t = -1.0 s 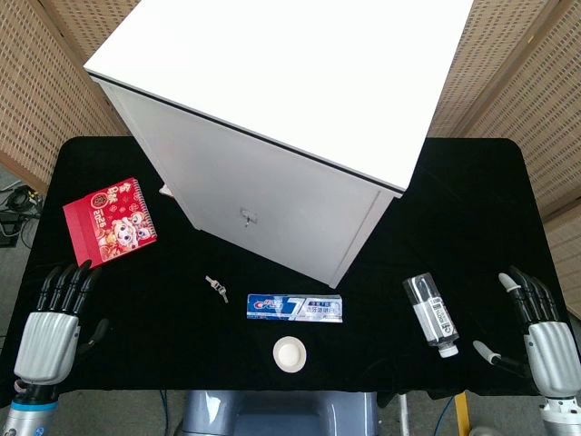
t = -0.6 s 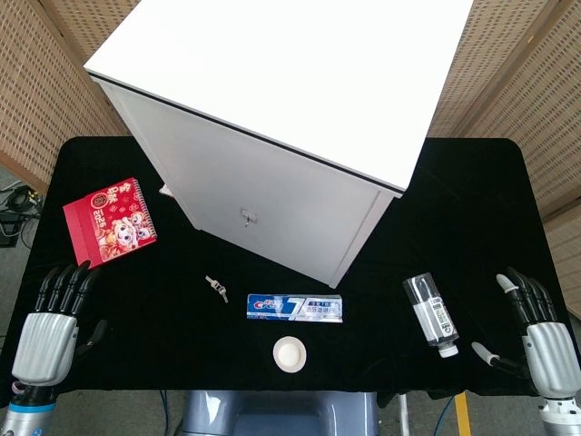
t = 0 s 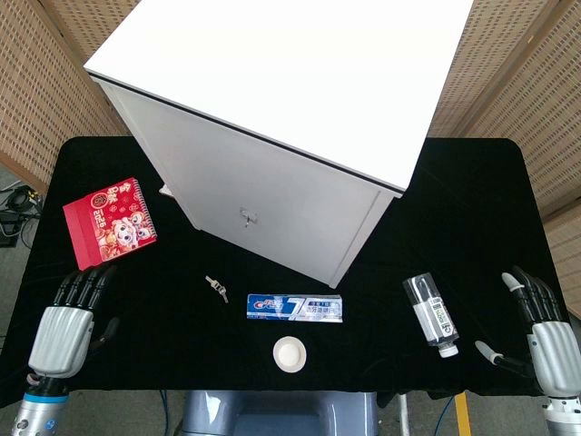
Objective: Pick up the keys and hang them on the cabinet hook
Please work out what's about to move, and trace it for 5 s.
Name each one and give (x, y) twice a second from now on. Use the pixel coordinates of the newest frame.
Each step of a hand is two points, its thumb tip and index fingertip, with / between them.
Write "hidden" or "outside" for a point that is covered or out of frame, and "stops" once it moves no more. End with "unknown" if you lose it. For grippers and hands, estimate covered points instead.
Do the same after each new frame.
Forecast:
left robot hand: (116, 319)/(114, 267) (163, 296)/(165, 274) (193, 291)/(200, 279) (209, 293)/(215, 285) (213, 294)/(220, 288) (216, 293)/(221, 287) (217, 292)/(221, 287) (217, 292)/(221, 287) (218, 286)/(223, 280) (224, 273)/(230, 265) (234, 257)/(241, 249)

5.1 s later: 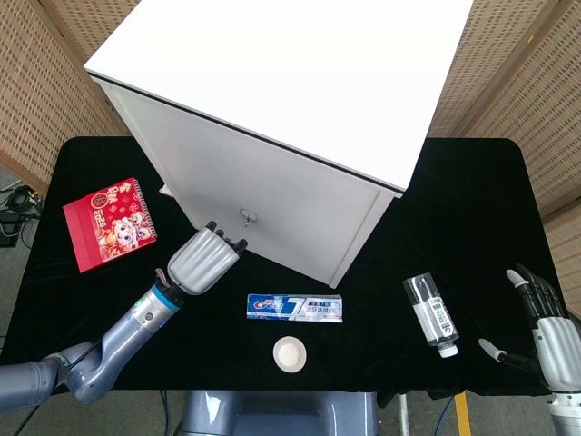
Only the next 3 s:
left robot hand: (236, 254)/(243, 245) (247, 242)/(253, 233) (250, 235)/(256, 226) (255, 232)/(262, 224) (254, 233)/(263, 221) (224, 257)/(235, 233) (134, 312)/(140, 256)

